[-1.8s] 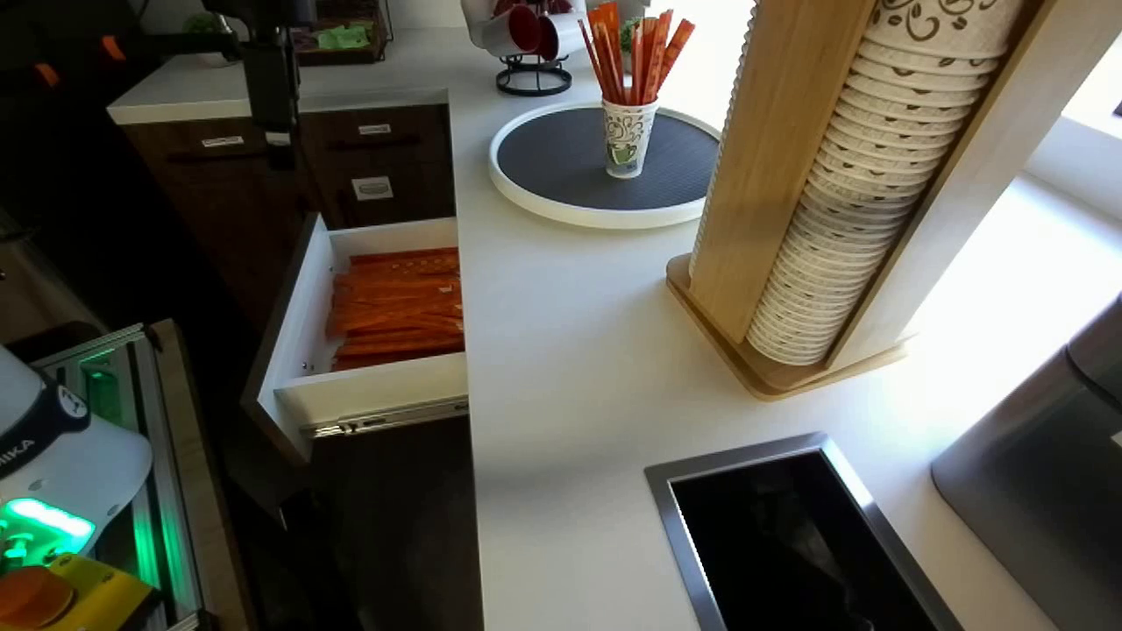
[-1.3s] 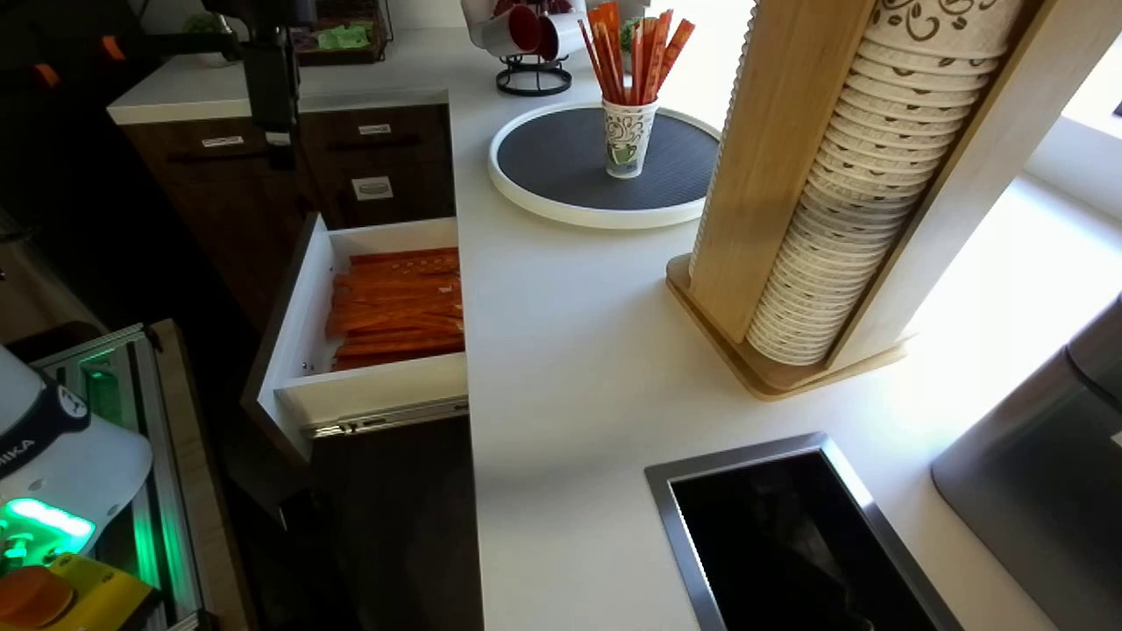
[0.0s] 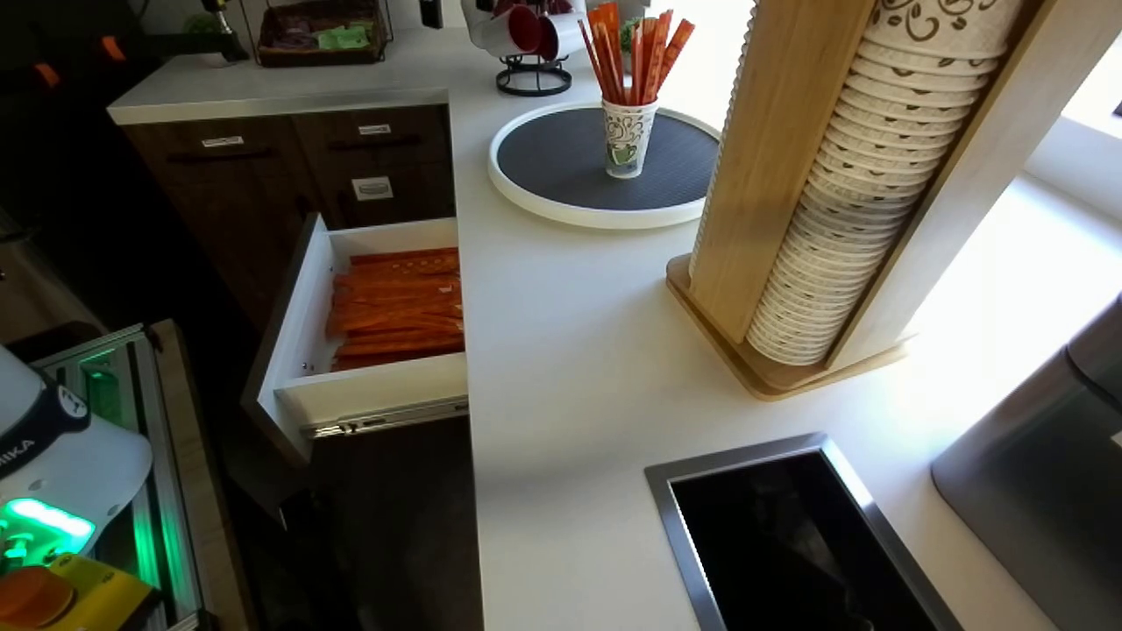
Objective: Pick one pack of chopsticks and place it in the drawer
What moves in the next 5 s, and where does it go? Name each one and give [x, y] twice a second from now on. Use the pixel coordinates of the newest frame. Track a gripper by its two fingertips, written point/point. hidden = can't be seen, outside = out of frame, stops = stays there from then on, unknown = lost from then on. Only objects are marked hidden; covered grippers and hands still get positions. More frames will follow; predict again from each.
orange pack of chopsticks: [612, 89] [612, 89] [612, 89] [612, 89] [612, 89] [613, 90] [616, 91] [619, 91] [621, 85] [619, 72] [615, 57]
gripper: [437, 27]/[485, 13] [499, 5]/outside [538, 15]/outside [556, 19]/outside [574, 41]/[621, 4] [585, 43]/[614, 19] [606, 38]/[612, 33] [606, 39]/[612, 34] [607, 23]/[613, 18] [606, 14]/[612, 8] outside

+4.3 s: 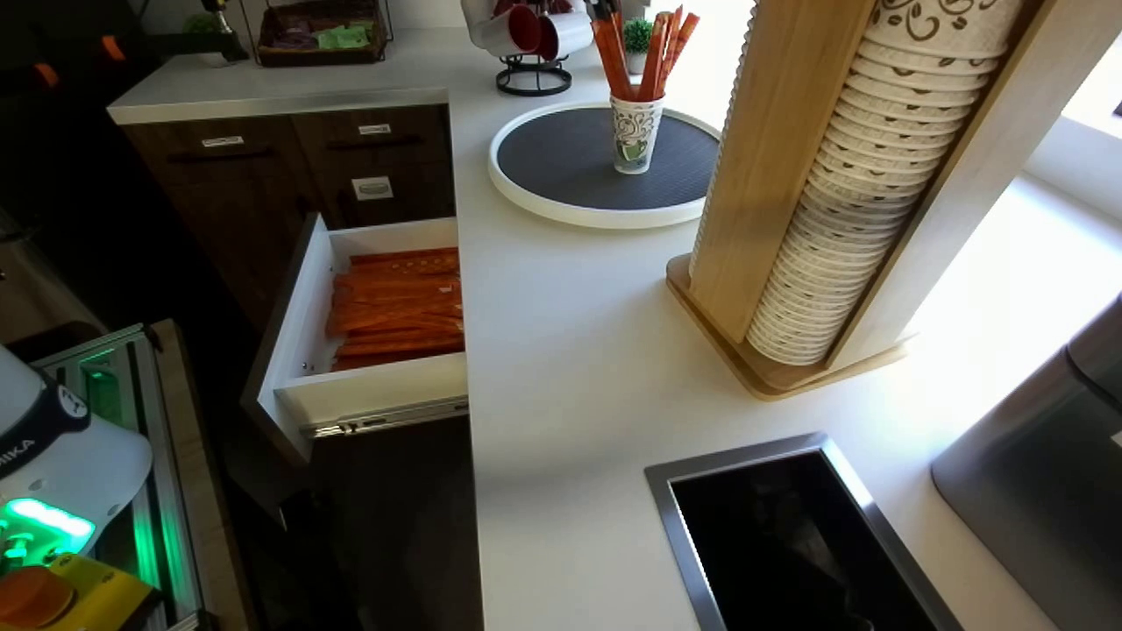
orange pack of chopsticks: [621, 79] [617, 64] [613, 50] [612, 43] [610, 37] [609, 27] [592, 18] [538, 24] [461, 54] [387, 122] [362, 192]
gripper: [607, 18]/[613, 12] [603, 7]/[609, 1] outside outside outside outside outside outside outside [390, 70]/[401, 72] [371, 156]/[381, 160]

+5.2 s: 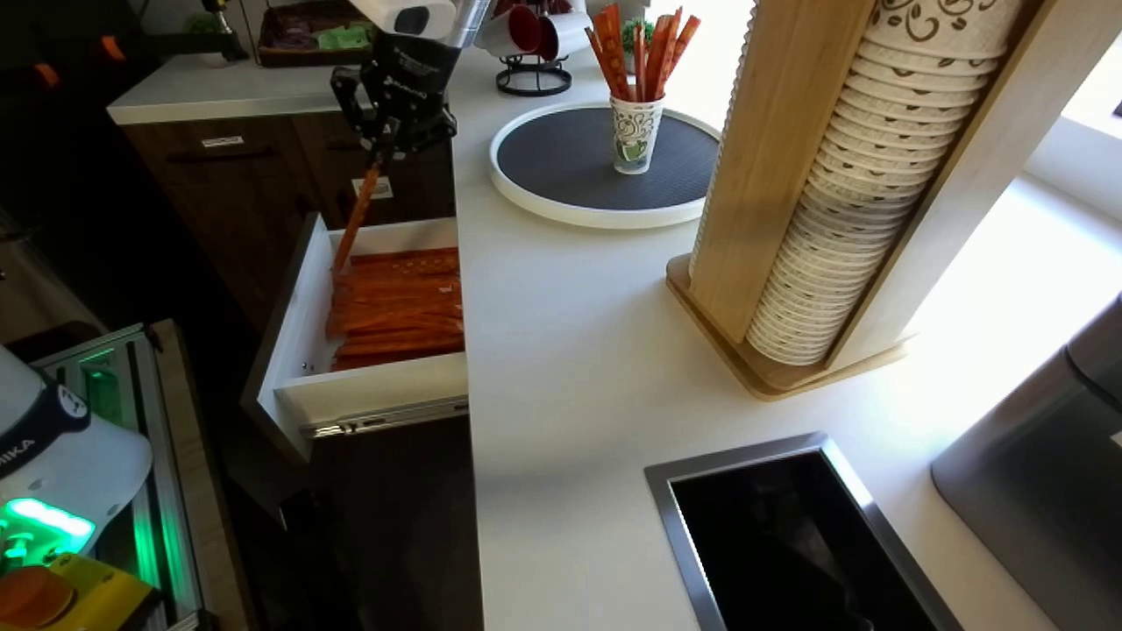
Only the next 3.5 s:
orange pack of chopsticks: [356, 217] [359, 233] [362, 249] [358, 265] [355, 283] [370, 307] [384, 321] [384, 321]
gripper: [371, 169]/[381, 172] [375, 170]/[385, 174] [389, 192]/[399, 195] [384, 221]/[392, 224] [377, 236]/[386, 240] [372, 218]/[419, 234] [376, 139]/[450, 146] outside/[352, 4]

